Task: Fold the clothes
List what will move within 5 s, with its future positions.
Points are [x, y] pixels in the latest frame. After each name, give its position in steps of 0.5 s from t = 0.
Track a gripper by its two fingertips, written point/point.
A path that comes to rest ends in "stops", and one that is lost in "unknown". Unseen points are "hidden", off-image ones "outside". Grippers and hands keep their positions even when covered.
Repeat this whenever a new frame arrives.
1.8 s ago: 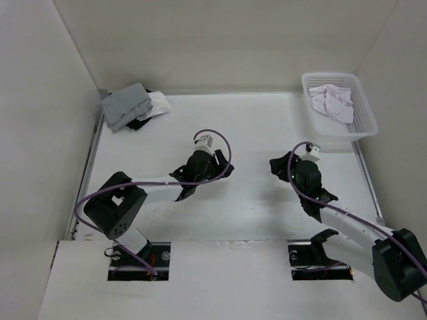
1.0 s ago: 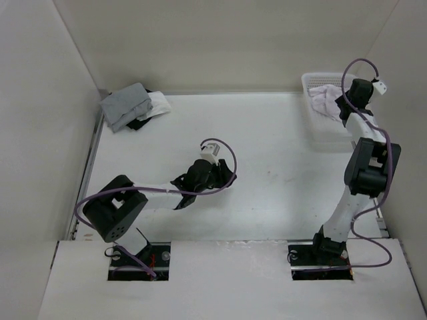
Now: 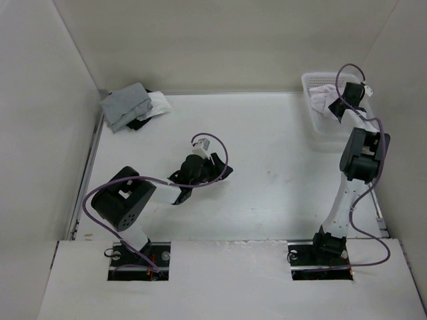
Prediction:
white tank top: [332, 102] [304, 100] [251, 186] [234, 175] [234, 173] [229, 169] [225, 166] [224, 165] [224, 165] [223, 162] [222, 158]
robot's left gripper: [225, 169]/[232, 169] [217, 157]/[224, 156] [175, 148]/[181, 146] [183, 168]/[190, 165] [213, 182]/[217, 181] [202, 157]/[207, 155] [204, 202]/[210, 200] [210, 207]/[215, 206] [210, 209]/[215, 207] [212, 209]/[215, 208] [189, 161]/[190, 161]
robot's right gripper: [335, 107]/[335, 107] [327, 43]/[327, 43] [260, 93]/[260, 93] [246, 116]/[250, 119] [251, 183]/[255, 184] [244, 199]/[250, 200] [235, 193]/[240, 193] [235, 191]/[240, 191] [236, 191]/[238, 191] [236, 188]/[236, 188] [273, 150]/[273, 150]

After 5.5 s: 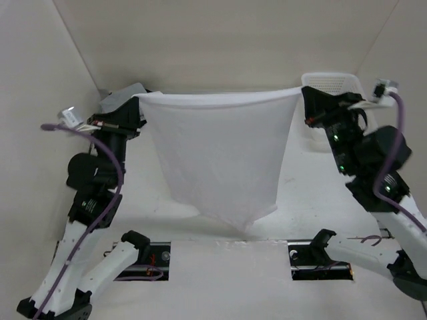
white tank top: [221, 153] [213, 105] [213, 94] [212, 147] [210, 169] [211, 161] [212, 147] stops
robot's left gripper: [136, 97]/[137, 96] [145, 66]/[146, 65] [129, 63]/[130, 62] [153, 170]/[154, 169] [156, 183]/[157, 182] [159, 125]/[160, 123] [162, 126]/[166, 121] [161, 179]/[167, 174] [165, 174]/[167, 172] stops
robot's right gripper: [304, 85]/[304, 85] [275, 48]/[275, 48] [292, 54]/[292, 54] [260, 183]/[260, 183] [258, 202]/[258, 202] [263, 123]/[263, 123] [251, 121]/[257, 124] [253, 170]/[257, 171] [254, 171]/[259, 174] [251, 172]/[255, 174] [251, 174]/[251, 174]

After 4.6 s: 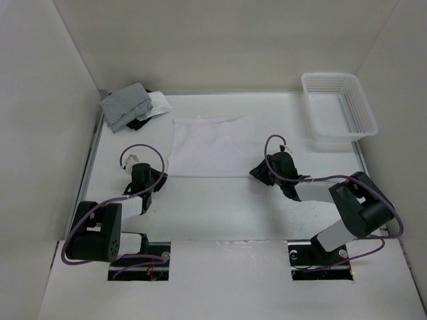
white tank top: [212, 147] [212, 147] [212, 156] [213, 192] [216, 179] [219, 163] [224, 173] [226, 179] [226, 179] [218, 179] [218, 179]
robot's left gripper: [164, 175]/[165, 174] [164, 175]/[165, 174] [160, 162]/[160, 161] [141, 143]/[142, 142] [168, 148]/[169, 147] [169, 147]/[170, 146] [175, 187]/[176, 187] [177, 192]/[179, 190] [196, 189]/[198, 188] [182, 182]/[185, 180] [187, 176]/[190, 174]
robot's right gripper: [251, 172]/[254, 174] [251, 174]/[251, 174] [254, 168]/[254, 168] [280, 156]/[280, 156] [262, 140]/[262, 140] [268, 142]/[268, 142] [273, 176]/[273, 176] [273, 184]/[277, 186] [268, 182]/[273, 186] [257, 180]/[262, 184] [257, 183]/[257, 183]

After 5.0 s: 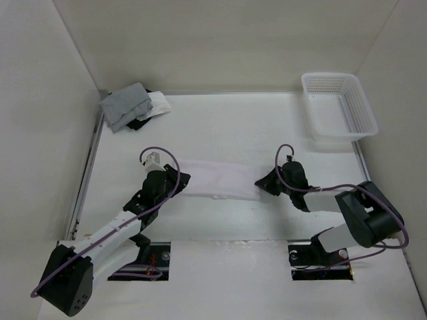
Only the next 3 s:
white tank top: [218, 179] [237, 178] [227, 178] stops
robot's left gripper: [185, 177]/[189, 175] [196, 178]/[200, 176] [194, 168]/[198, 167] [183, 164]/[187, 162] [210, 178]/[214, 177] [206, 186]/[210, 184] [189, 165]/[197, 162]
robot's right gripper: [256, 183]/[256, 183] [271, 172]/[271, 172] [229, 160]/[229, 160] [206, 166]/[211, 167] [218, 164]/[218, 164] [219, 153]/[219, 153] [234, 139]/[239, 141]

